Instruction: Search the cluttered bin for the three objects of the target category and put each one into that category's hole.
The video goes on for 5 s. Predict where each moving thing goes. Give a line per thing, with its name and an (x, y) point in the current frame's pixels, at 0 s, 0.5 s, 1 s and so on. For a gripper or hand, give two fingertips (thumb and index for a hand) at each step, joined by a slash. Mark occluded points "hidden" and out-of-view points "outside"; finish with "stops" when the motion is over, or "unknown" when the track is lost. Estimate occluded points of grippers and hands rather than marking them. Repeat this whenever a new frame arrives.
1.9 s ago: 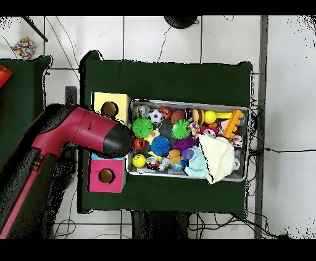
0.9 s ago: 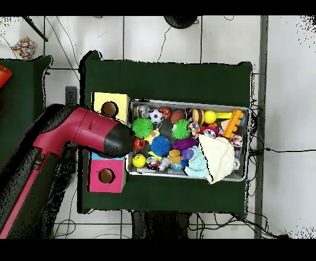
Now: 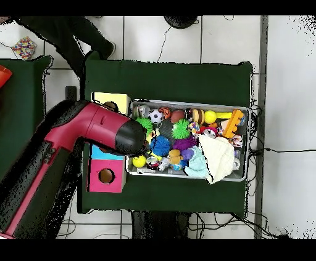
human hand: (10, 20)/(4, 23) (54, 39)/(48, 43) outside (17, 73)/(7, 78) outside outside outside outside outside outside outside
gripper: (122, 139)/(130, 131) (125, 138)/(133, 130) (125, 136)/(133, 128) (129, 130)/(137, 122) (132, 126)/(140, 118) (127, 123)/(136, 116) (127, 124)/(135, 116) (126, 125)/(134, 117) (120, 125)/(128, 118) (119, 125)/(127, 118) (124, 122)/(124, 122)

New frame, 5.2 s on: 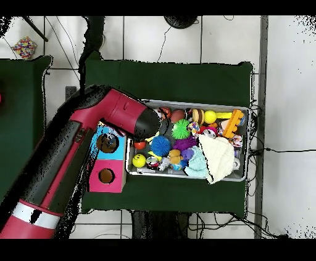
crushed silver can: (109, 131) (109, 131) (109, 131) (109, 131) (110, 133) (109, 137) (107, 141) stops
gripper: (123, 122)/(124, 121) (124, 123)/(125, 122) (124, 125)/(124, 125) (123, 126)/(124, 125) (122, 127)/(123, 126) (116, 130)/(117, 129) (115, 132)/(116, 131) (116, 136)/(119, 133) (115, 139)/(122, 132) stops

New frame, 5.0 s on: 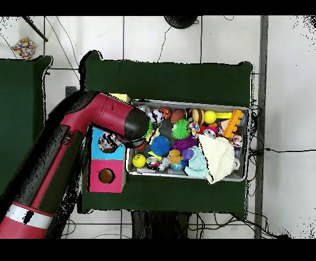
gripper: (115, 139)/(122, 132) (113, 143)/(120, 136) (111, 144)/(118, 136) (111, 144)/(118, 136) (112, 144)/(119, 137) (113, 142)/(120, 135) (113, 141)/(120, 134) (114, 142)/(121, 135) (119, 146)/(126, 139) (121, 149)/(129, 143) (125, 148)/(132, 141)

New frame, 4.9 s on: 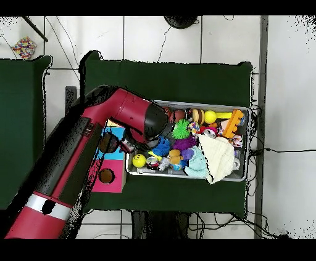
gripper: (123, 149)/(130, 142) (139, 145)/(146, 137) (166, 134)/(174, 127) (178, 120)/(186, 113) (176, 119)/(184, 112) (172, 120)/(180, 113) (171, 120)/(179, 112) (171, 120)/(179, 113) (165, 118)/(172, 111) (152, 117)/(160, 109) (151, 116)/(159, 109)

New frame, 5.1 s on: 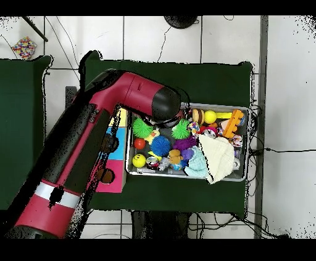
gripper: (151, 116)/(159, 109) (152, 116)/(159, 109) (153, 116)/(160, 109) (155, 116)/(163, 108) (159, 115)/(166, 108) (154, 111)/(161, 104) (147, 106)/(155, 99) (147, 109)/(154, 102) (148, 114)/(155, 107) (147, 116)/(154, 109) (145, 116)/(152, 110)

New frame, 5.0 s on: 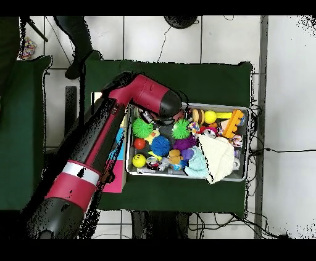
green spiky ball: (143, 128) (143, 128) (143, 128) (143, 128) (143, 129) (142, 128) (142, 128) (143, 128) (148, 130) (159, 135) (168, 139)
gripper: (145, 116)/(152, 110) (144, 117)/(151, 111) (142, 122)/(149, 116) (139, 130)/(145, 124) (140, 133)/(146, 127) (139, 130)/(145, 124) (141, 123)/(141, 123) (141, 123)/(141, 123) (149, 127)/(149, 127) (161, 133)/(161, 133) (168, 135)/(168, 135)

